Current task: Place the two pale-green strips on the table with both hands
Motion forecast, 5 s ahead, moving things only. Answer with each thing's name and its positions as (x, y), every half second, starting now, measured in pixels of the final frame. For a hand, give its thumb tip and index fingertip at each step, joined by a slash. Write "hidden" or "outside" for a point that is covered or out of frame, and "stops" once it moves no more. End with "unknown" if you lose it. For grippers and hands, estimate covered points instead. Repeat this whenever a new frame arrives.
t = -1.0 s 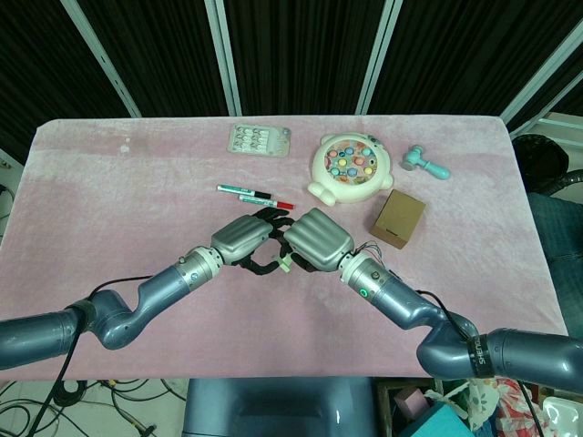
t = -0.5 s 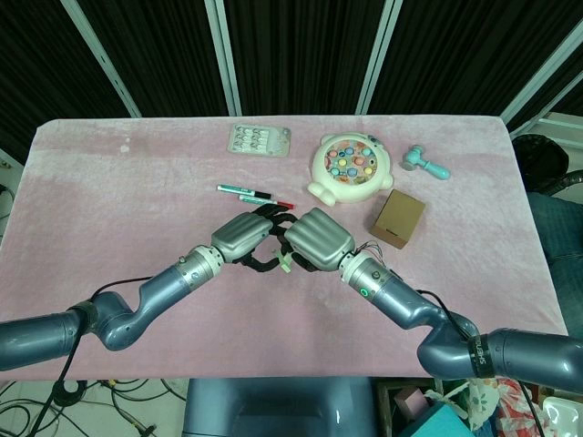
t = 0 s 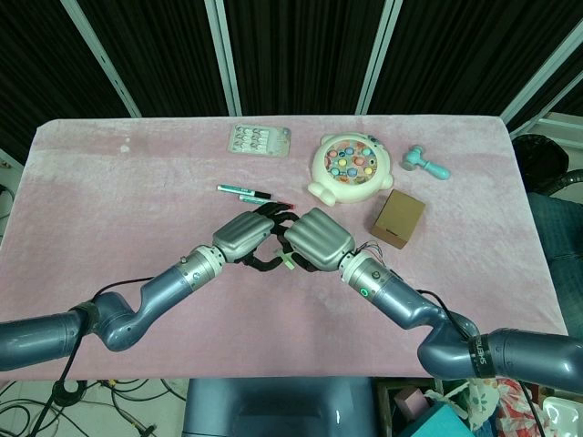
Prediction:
pale-green strip: (285, 259) (286, 259) (286, 258) (276, 254) (249, 250) (224, 251) (226, 257) (241, 263) stops
pale-green strip: (290, 256) (290, 256) (292, 253) (310, 244) (341, 241) (356, 257) (359, 271) (360, 277) stops
left robot hand: (281, 259)/(286, 251) (282, 259)/(287, 251) (281, 259)/(285, 251) (271, 255)/(274, 248) (245, 250)/(248, 245) (219, 250)/(221, 245) (221, 256)/(223, 251) (235, 262)/(240, 254) (230, 268)/(255, 219) (169, 236)/(188, 176) (97, 295)/(97, 231)
right robot hand: (292, 256)/(289, 250) (294, 256)/(290, 250) (299, 252)/(295, 246) (315, 243)/(312, 238) (343, 242)/(341, 237) (357, 258)/(355, 254) (359, 273)/(357, 267) (363, 281)/(357, 270) (372, 284)/(355, 238) (455, 255)/(455, 200) (488, 307)/(498, 247)

